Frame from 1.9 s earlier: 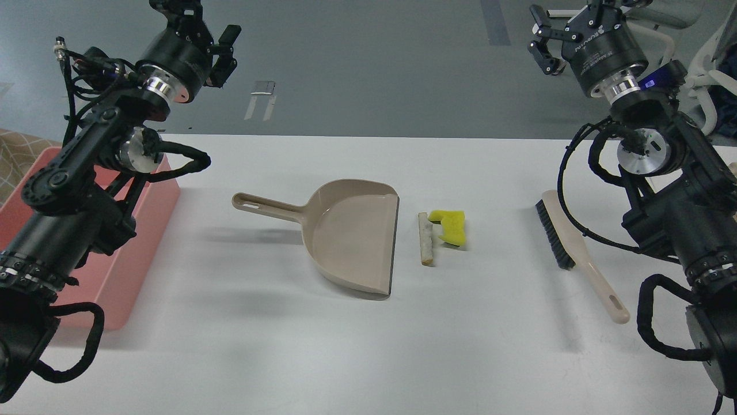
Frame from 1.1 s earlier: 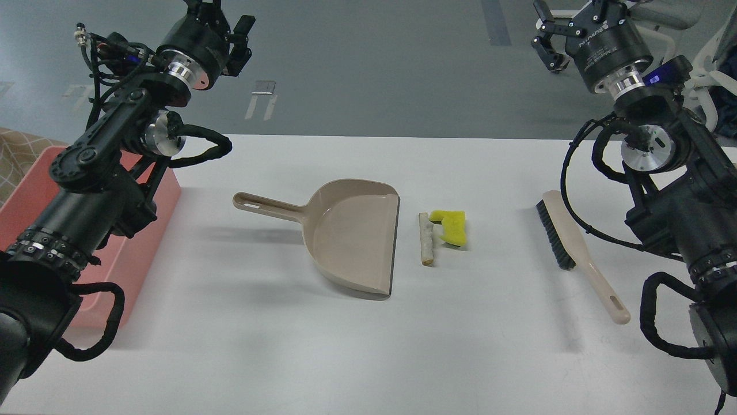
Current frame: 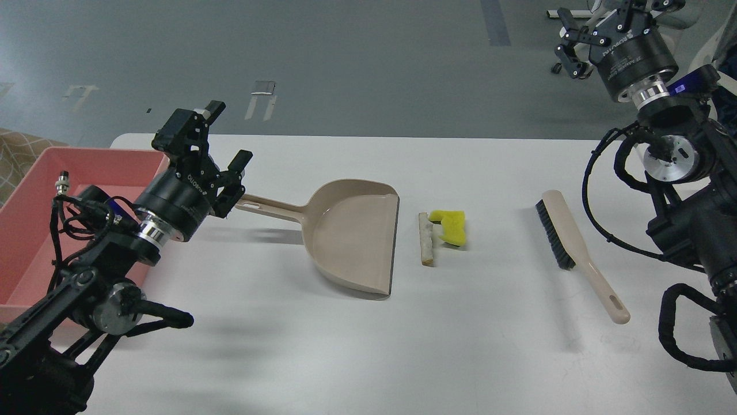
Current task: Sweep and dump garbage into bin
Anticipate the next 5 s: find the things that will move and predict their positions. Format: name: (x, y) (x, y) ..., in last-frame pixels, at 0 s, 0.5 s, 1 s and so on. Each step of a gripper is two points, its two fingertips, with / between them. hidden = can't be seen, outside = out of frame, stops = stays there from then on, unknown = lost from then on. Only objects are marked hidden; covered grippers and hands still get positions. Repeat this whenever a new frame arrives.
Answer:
robot's left gripper: (220, 98)/(246, 142) (209, 167)/(230, 208) (218, 189)/(237, 225) (235, 206)/(256, 240) (230, 187)/(248, 220) (253, 192)/(268, 224) (261, 181)/(273, 213) (258, 187)/(269, 218) (260, 183)/(269, 209) (263, 183)/(271, 206) (267, 179)/(274, 199)
robot's right gripper: outside/(566, 5) outside/(567, 16) outside/(567, 22) outside/(571, 26) outside/(569, 26) outside/(569, 28) stops

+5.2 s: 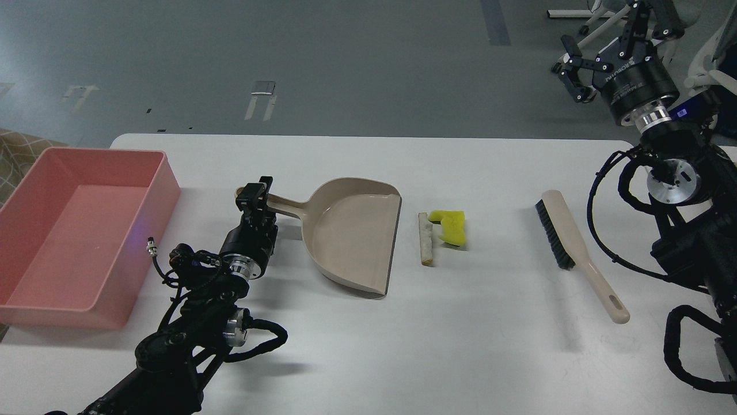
beige dustpan: (340, 231) (340, 231) (340, 231) (342, 227) (346, 221) (354, 207) (351, 200) (330, 205) (327, 213) (322, 218) (320, 215)
robot's left gripper: (267, 179)/(273, 199) (273, 182)/(278, 200) (273, 184)/(278, 199) (274, 184)/(278, 198) (277, 186)/(279, 197) (279, 180)/(282, 190) (271, 158)/(273, 166) (258, 154)/(258, 161) (255, 162)/(255, 171) (250, 170)/(250, 170) (246, 167)/(246, 167)
robot's right gripper: outside/(569, 33) outside/(571, 32) outside/(571, 33) outside/(571, 34) outside/(571, 35) outside/(571, 35) outside/(573, 39) outside/(610, 32) (610, 43)/(614, 83) (589, 106)/(613, 129) (616, 163)/(652, 171)

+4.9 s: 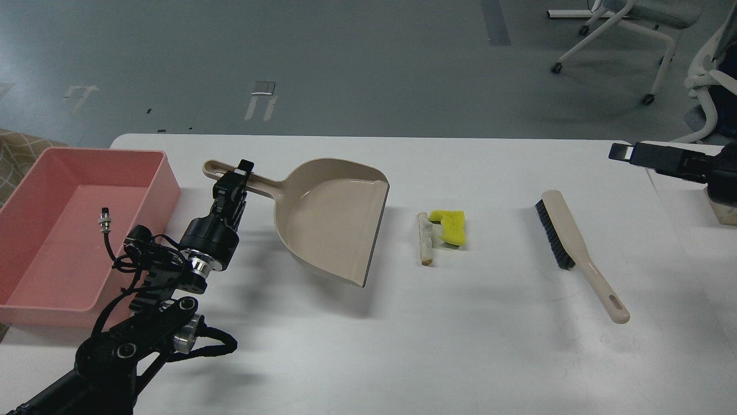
beige dustpan: (319, 216) (326, 214) (327, 214) (327, 217) (330, 216) (332, 218) (323, 221) (312, 227) (327, 231) (338, 239) (342, 239)
beige hand brush with black bristles: (577, 250) (577, 250) (577, 250) (577, 250) (577, 250) (575, 250) (559, 246) (537, 236) (523, 237) (501, 240) (473, 242)
yellow and green sponge piece: (450, 227) (450, 227) (450, 227) (450, 227) (450, 227) (450, 227) (450, 227) (450, 227) (450, 227) (449, 227) (434, 228)
robot's left gripper: (247, 167)/(247, 167) (254, 168)/(254, 168) (255, 169)/(255, 169) (255, 172)/(255, 172) (259, 173)/(259, 173) (259, 176)/(259, 176) (254, 181)/(254, 181) (242, 191)/(242, 191) (260, 199)/(260, 199) (270, 202)/(270, 202) (276, 203)/(276, 203)
robot's right gripper: (612, 153)/(646, 164) (608, 217)/(646, 219) (594, 256)/(635, 257) (570, 272)/(607, 272) (569, 277)/(594, 278) (583, 281)/(583, 281) (577, 270)/(577, 270) (545, 267)/(545, 267) (535, 267)/(535, 267) (511, 270)/(511, 270) (488, 272)/(488, 272)

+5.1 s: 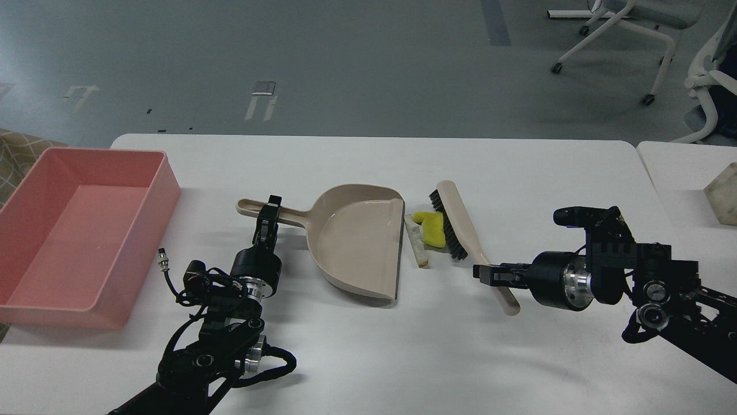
beige dustpan: (343, 239) (343, 239) (341, 236) (340, 223) (343, 204) (343, 198) (344, 197) (338, 179) (331, 160) (314, 148) (294, 145)
beige hand brush with black bristles: (469, 242) (427, 242) (440, 195) (550, 194) (616, 235) (619, 267) (617, 271) (620, 276) stops
yellow and green sponge piece: (432, 228) (381, 226) (377, 215) (374, 202) (376, 181) (376, 175) (377, 173) (369, 155) (361, 135) (348, 123) (334, 122)
triangular bread slice: (417, 241) (372, 250) (369, 247) (368, 235) (372, 217) (372, 212) (373, 210) (368, 193) (360, 174) (344, 165) (323, 166)
robot's left gripper: (276, 203)/(276, 203) (276, 203)/(276, 203) (274, 200)/(274, 200) (271, 193)/(271, 193) (273, 175)/(273, 175) (272, 170)/(272, 170) (273, 168)/(273, 168) (265, 161)/(265, 161) (258, 136)/(258, 136) (238, 108)/(238, 108) (228, 96)/(228, 96)
robot's right gripper: (480, 273)/(480, 273) (439, 274)/(439, 274) (428, 229)/(428, 229) (547, 224)/(547, 224) (624, 266)/(624, 266) (619, 297)/(627, 298) (605, 289)/(653, 299) (617, 214)/(662, 231) (612, 89)/(626, 129) (599, 95)/(577, 144) (601, 125)/(570, 171)

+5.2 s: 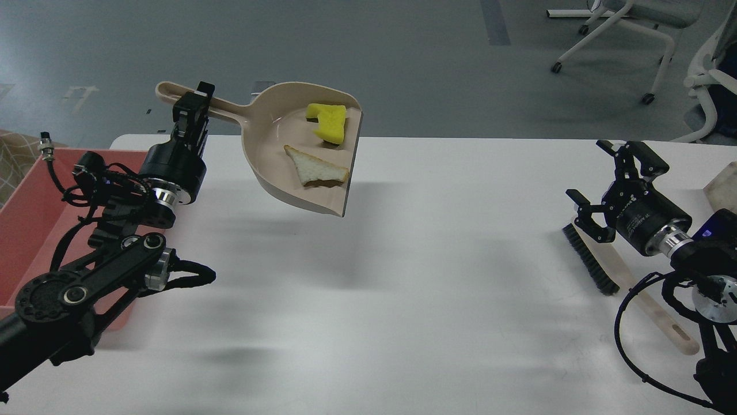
beige dustpan: (286, 144) (203, 134) (149, 125) (92, 136) (14, 159) (0, 198) (6, 197) (9, 203) (3, 189) (0, 168) (23, 122)
yellow and green sponge piece: (328, 122) (249, 113) (190, 100) (121, 116) (20, 150) (0, 183) (3, 180) (13, 185) (86, 192) (130, 197) (130, 197)
triangular bread slice: (314, 167) (244, 163) (193, 153) (120, 165) (15, 189) (2, 221) (8, 218) (15, 223) (28, 210) hidden hidden
robot's left gripper: (208, 90)/(208, 90) (89, 67)/(89, 67) (78, 106)/(78, 106) (0, 109)/(0, 109) outside outside outside outside outside outside outside
robot's right gripper: (601, 141)/(571, 186) (600, 151)/(571, 195) (602, 150)/(572, 194) (601, 154)/(571, 198) (598, 155)/(568, 199) (595, 155)/(565, 199) (594, 156)/(564, 200) (589, 161)/(560, 204) (585, 163)/(555, 206) (585, 164)/(555, 207) (588, 170)/(558, 213)

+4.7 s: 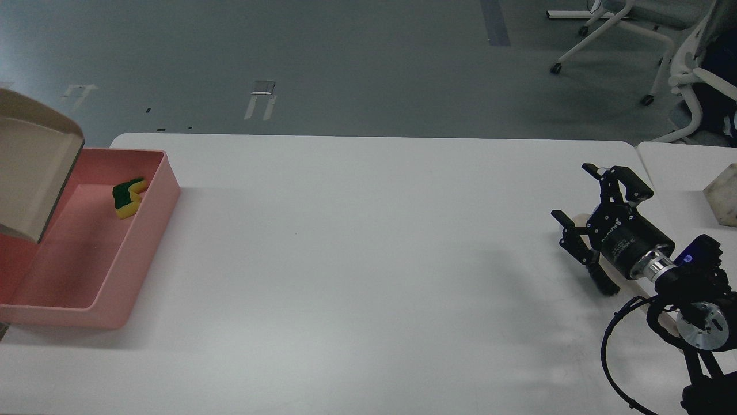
beige dustpan: (0, 157) (40, 97) (112, 98) (196, 155) (280, 213) (305, 222) (335, 235) (330, 238) (325, 238) (329, 243) (332, 246)
robot's left gripper: outside outside (28, 27)/(28, 27) (149, 106)/(149, 106) (199, 165)/(199, 165) (221, 185)/(221, 185) (255, 197)/(255, 197) (258, 212)/(258, 212) (253, 206)/(253, 207) (253, 197)/(252, 218) (244, 196)/(241, 224)
robot's right gripper: (587, 166)/(556, 209) (591, 170)/(560, 212) (612, 166)/(578, 208) (642, 122)/(600, 165) (672, 77)/(620, 122) (700, 45)/(641, 92) (706, 44)/(646, 91) (708, 52)/(649, 98) (706, 55)/(648, 102) (705, 61)/(647, 107) (702, 65)/(645, 110)

